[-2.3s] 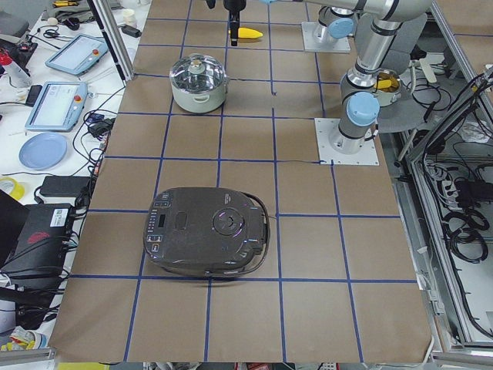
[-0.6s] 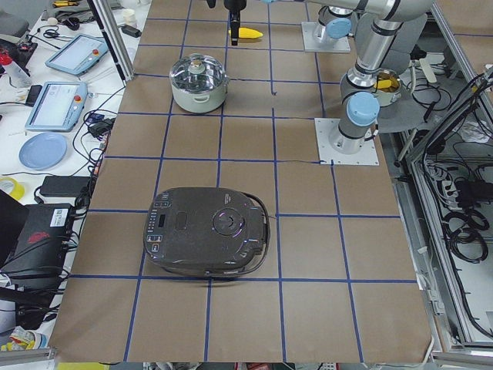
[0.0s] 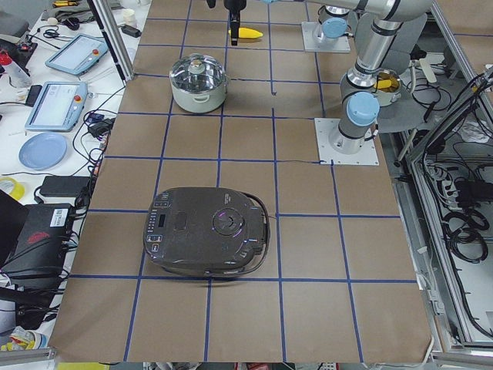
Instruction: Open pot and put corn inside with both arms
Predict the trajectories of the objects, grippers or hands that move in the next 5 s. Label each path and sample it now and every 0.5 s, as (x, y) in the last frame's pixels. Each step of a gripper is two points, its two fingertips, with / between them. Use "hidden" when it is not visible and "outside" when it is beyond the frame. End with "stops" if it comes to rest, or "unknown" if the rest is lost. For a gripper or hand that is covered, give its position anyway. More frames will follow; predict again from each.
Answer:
glass pot lid: (198, 72) (198, 72) (198, 72) (198, 72) (198, 72) (198, 72) (198, 72) (198, 88) (199, 107) (199, 126) (204, 140)
yellow corn cob: (246, 33) (246, 33) (246, 33) (246, 33) (246, 33) hidden hidden hidden hidden (215, 25) (210, 36)
left gripper: (234, 45)/(234, 40) (228, 51)/(228, 46) (221, 57)/(222, 51) (206, 65)/(207, 58) (193, 68)/(193, 61) (193, 69)/(193, 63) (193, 69)/(193, 64) (192, 85)/(193, 80) (191, 104)/(192, 100) (190, 124)/(192, 119) (195, 138)/(196, 132)
right gripper: outside outside outside (238, 37)/(238, 31) (238, 37)/(238, 31) (238, 34)/(238, 28) (239, 31)/(239, 25) (231, 30)/(231, 24) (222, 30)/(222, 23) (212, 29)/(213, 23) (203, 40)/(204, 33)

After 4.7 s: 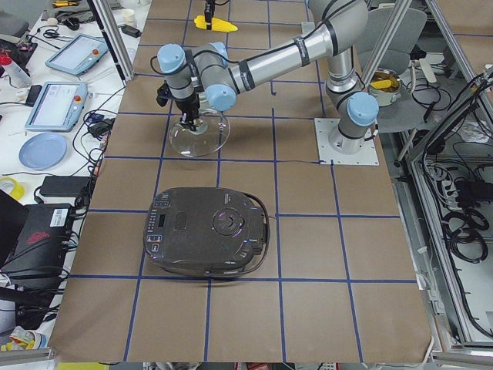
glass pot lid: (200, 133) (206, 143) (213, 154) stops
yellow corn cob: (215, 25) (208, 41) (201, 57) (199, 71) (197, 82) stops
left gripper: (190, 130)/(192, 126) (197, 141)/(198, 136) (203, 152)/(205, 145) (203, 134)/(204, 127) (201, 106)/(202, 99) (217, 68)/(217, 62) (228, 47)/(228, 41) stops
right gripper: (209, 29)/(210, 22) (201, 45)/(202, 38) (193, 61)/(195, 54) (191, 70)/(193, 63) (191, 76)/(193, 68) outside outside outside outside outside outside

